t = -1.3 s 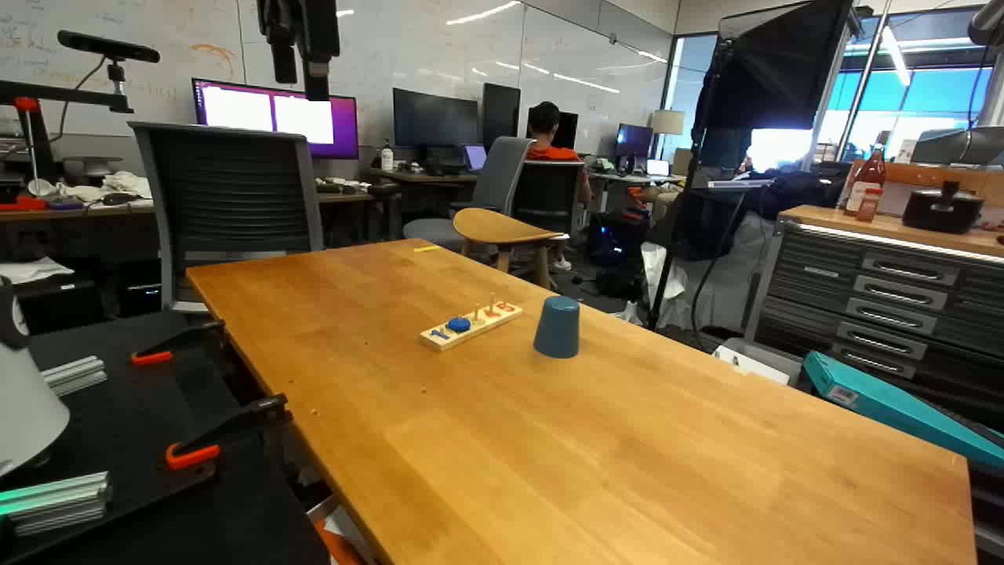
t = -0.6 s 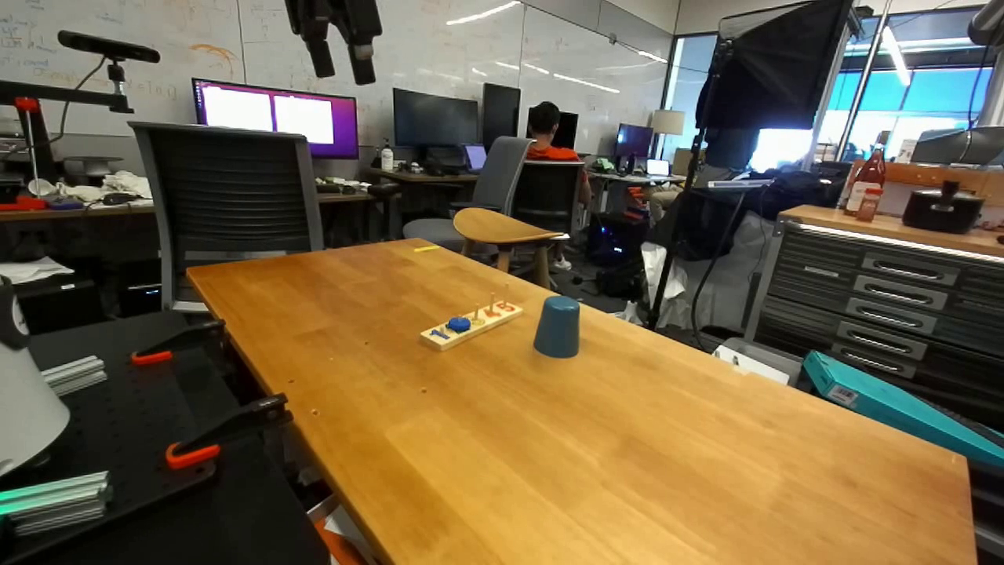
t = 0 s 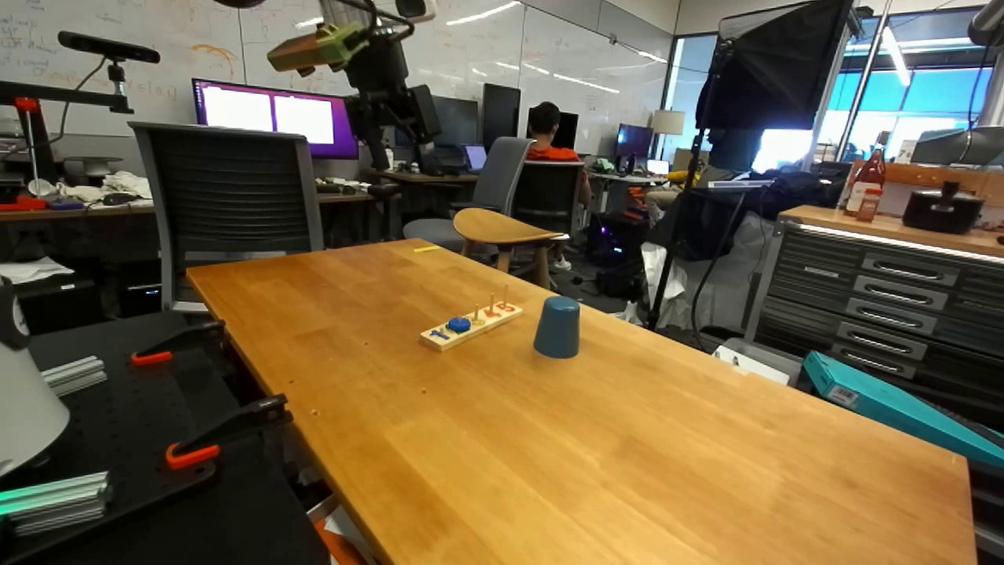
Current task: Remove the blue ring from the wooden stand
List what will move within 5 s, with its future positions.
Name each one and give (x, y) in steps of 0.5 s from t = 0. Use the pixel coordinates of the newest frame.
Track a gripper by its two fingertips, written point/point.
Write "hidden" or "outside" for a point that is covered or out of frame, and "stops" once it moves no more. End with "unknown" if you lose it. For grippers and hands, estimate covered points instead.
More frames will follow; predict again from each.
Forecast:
blue ring: (458, 323) (458, 323) (458, 323) (458, 323) (458, 323) (459, 322) (462, 315) (465, 308) (474, 305) (496, 314) (515, 326)
gripper: (427, 171)/(385, 170) (469, 246)/(430, 239) (476, 290)/(439, 280) (479, 307)/(443, 296) (478, 316)/(441, 305) (475, 325)/(440, 313) (469, 332)/(451, 325) (473, 326)/(457, 321) (477, 299)/(461, 294) (507, 285)/(491, 281) (519, 339)/(502, 332)

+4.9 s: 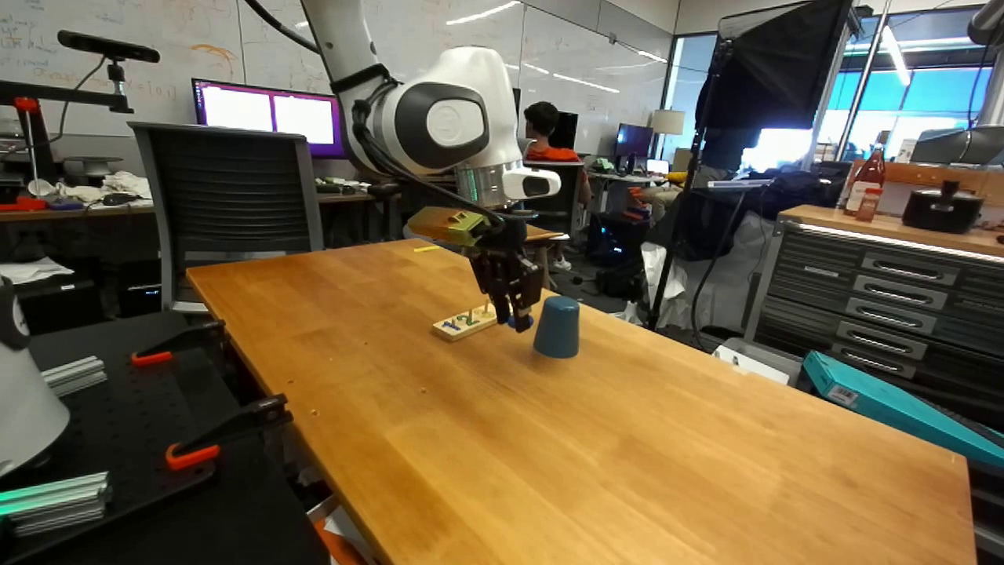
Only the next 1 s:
blue ring: (516, 322) (505, 357) (499, 378)
gripper: (522, 331)/(505, 324) (508, 366)/(483, 353) (531, 290)/(494, 279)

